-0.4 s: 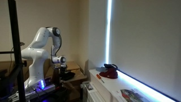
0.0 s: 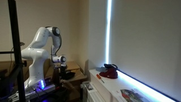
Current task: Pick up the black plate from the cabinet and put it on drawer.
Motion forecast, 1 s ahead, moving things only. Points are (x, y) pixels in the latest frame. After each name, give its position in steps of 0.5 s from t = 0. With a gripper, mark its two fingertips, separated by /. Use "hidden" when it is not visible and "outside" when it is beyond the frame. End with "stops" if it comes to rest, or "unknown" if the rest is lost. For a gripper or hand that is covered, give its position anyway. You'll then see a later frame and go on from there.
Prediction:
gripper: (62, 79)/(63, 79) (61, 79)/(64, 78) (63, 75)/(67, 75)

